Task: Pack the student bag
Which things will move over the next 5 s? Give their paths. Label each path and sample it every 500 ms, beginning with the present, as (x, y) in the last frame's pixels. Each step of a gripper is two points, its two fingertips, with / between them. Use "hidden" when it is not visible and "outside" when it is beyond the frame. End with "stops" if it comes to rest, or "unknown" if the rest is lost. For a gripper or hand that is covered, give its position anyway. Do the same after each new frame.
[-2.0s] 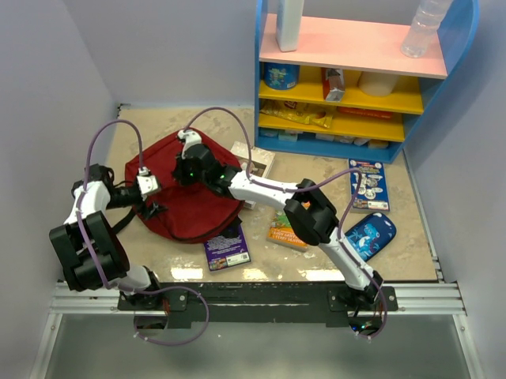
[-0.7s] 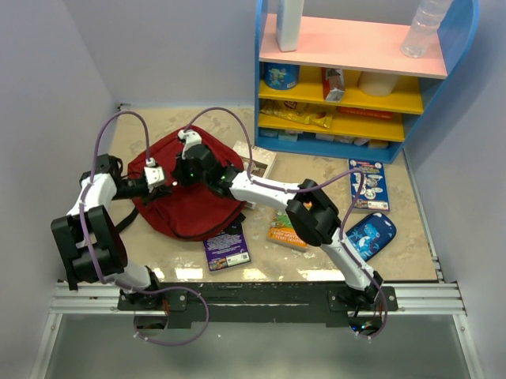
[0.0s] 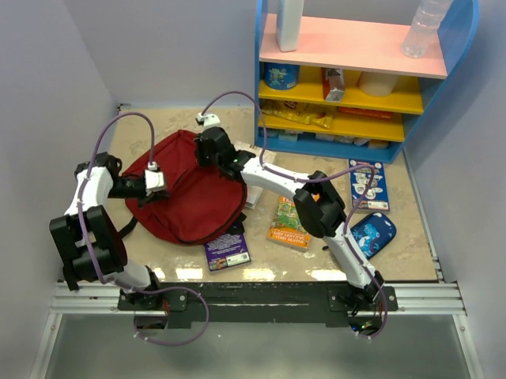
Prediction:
red backpack: (187, 188) (185, 190) (185, 191) (184, 191) (185, 191) (185, 191) (182, 193) (181, 200) stops
robot's left gripper: (170, 195)/(170, 195) (169, 198)/(169, 198) (167, 181)/(169, 192) (193, 159)/(198, 184) (192, 168)/(196, 176) (194, 171)/(194, 171) (188, 168)/(188, 168) (188, 179)/(188, 179) stops
robot's right gripper: (198, 152)/(198, 152) (210, 146)/(220, 145) (230, 149)/(244, 147) (231, 167)/(241, 165) (230, 168)/(240, 166) (234, 166)/(244, 163) (227, 172)/(239, 159) (215, 189)/(217, 173) (213, 201)/(213, 189) (213, 189)/(214, 182) (213, 188)/(214, 182)

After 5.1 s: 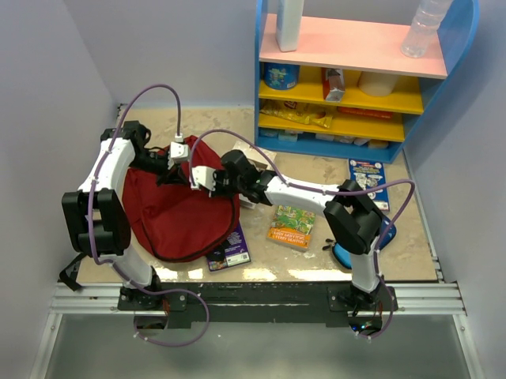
red backpack: (181, 201) (182, 198) (184, 192) (186, 188) (187, 186) (188, 184) (188, 184) (188, 184) (187, 184) (187, 183) (183, 180)
robot's left gripper: (188, 182)/(188, 182) (189, 178)/(189, 178) (190, 165)/(190, 165) (194, 160)/(194, 160) (193, 161)/(193, 161) (184, 152)/(196, 171) (211, 189)/(211, 212) (200, 184)/(202, 199) (179, 171)/(184, 194) (182, 175)/(182, 175) (176, 161)/(176, 161)
robot's right gripper: (214, 187)/(214, 184) (216, 182)/(216, 182) (223, 180)/(223, 180) (225, 191)/(225, 191) (212, 203)/(212, 202) (211, 210)/(216, 202) (235, 175)/(243, 171) (235, 181)/(244, 178) (232, 196)/(238, 193) (237, 191)/(237, 191) (238, 168)/(238, 168)

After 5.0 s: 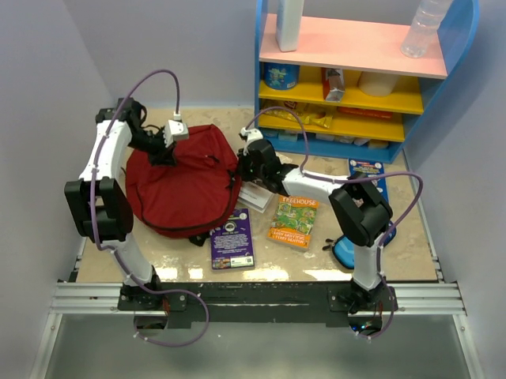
red backpack: (183, 181) (185, 185) (190, 193) stops
robot's left gripper: (177, 163)/(177, 163) (174, 155)/(174, 155) (180, 176)/(180, 177) (174, 160)/(186, 180) (236, 188)/(237, 193) (237, 206)/(237, 212) (232, 200)/(233, 202) (231, 199)/(231, 199) (229, 200)/(229, 200) (232, 192)/(234, 200) (226, 192)/(231, 204)
robot's right gripper: (238, 170)/(238, 170) (243, 161)/(250, 160) (241, 161)/(250, 159) (236, 173)/(246, 170) (233, 169)/(243, 166) (244, 170)/(254, 168) (247, 171)/(258, 170) (247, 173)/(258, 171) (235, 167)/(248, 165) stops

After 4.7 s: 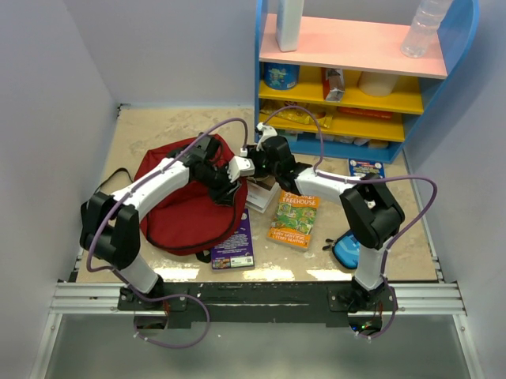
red backpack: (190, 195) (190, 195) (190, 195) (190, 195) (189, 196) (187, 193) (184, 187) (181, 180) (181, 179) (181, 179) (188, 171)
robot's left gripper: (230, 196)/(233, 204) (225, 190)/(232, 205) (224, 193)/(229, 204) (227, 200)/(227, 200) (227, 195)/(227, 195) (224, 199)/(224, 199) (217, 212)/(217, 212) (210, 215)/(210, 215) (216, 208)/(216, 208) (216, 208)/(216, 208) (216, 203)/(216, 203)
robot's right gripper: (235, 168)/(249, 166) (235, 167)/(250, 165) (236, 168)/(250, 166) (234, 167)/(247, 166) (230, 172)/(239, 171) (226, 159)/(226, 159) (225, 149)/(226, 149) (223, 151)/(237, 149) (214, 188)/(230, 186) (226, 194)/(227, 194) (236, 164)/(236, 164)

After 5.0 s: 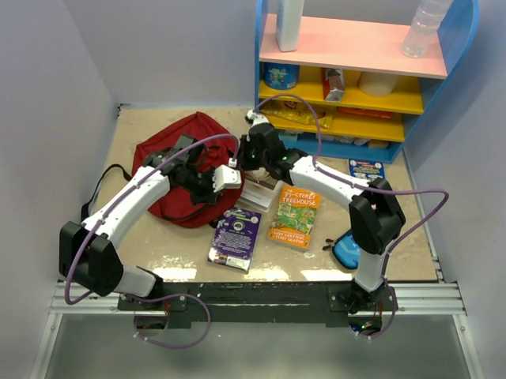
red backpack: (188, 171) (198, 164) (200, 167) (204, 169) (208, 170) (207, 171) (206, 172) (208, 178) (210, 183) stops
robot's left gripper: (216, 202)/(216, 202) (210, 190)/(210, 190) (183, 225)/(183, 225) (172, 227)/(172, 227) (180, 198)/(186, 223) (220, 196)/(225, 221) (219, 200)/(220, 202) (221, 198)/(221, 198) (224, 204)/(225, 208) (224, 204)/(226, 214) (223, 200)/(223, 200)
robot's right gripper: (236, 161)/(236, 161) (241, 139)/(241, 139) (256, 147)/(256, 146) (258, 158)/(259, 158) (263, 150)/(263, 150) (263, 156)/(264, 156) (263, 157)/(263, 157) (264, 162)/(265, 162) (263, 166)/(263, 166) stops

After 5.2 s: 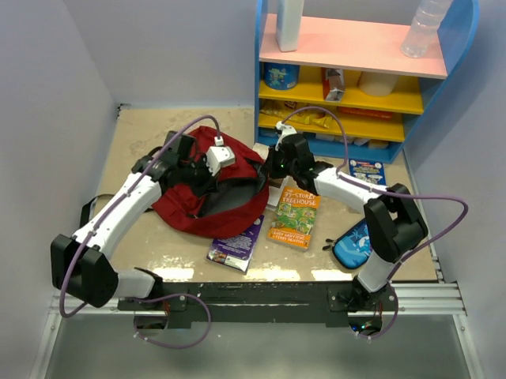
robot's left gripper: (217, 189)/(217, 189) (177, 161)/(178, 161) (183, 181)/(183, 182) (187, 177)/(187, 178) (189, 181)/(189, 181) (186, 169)/(186, 169) (182, 160)/(182, 160) (189, 181)/(189, 181) (188, 182)/(188, 182) (186, 174)/(186, 174) (177, 167)/(178, 167)
robot's right gripper: (262, 169)/(263, 169) (259, 194)/(259, 194) (250, 189)/(256, 186) (202, 227)/(205, 222) (190, 216)/(192, 213) (196, 247)/(197, 246) (206, 255)/(206, 255) (180, 219)/(180, 219) (186, 227)/(186, 227) (192, 234)/(192, 234) (198, 239)/(198, 239)

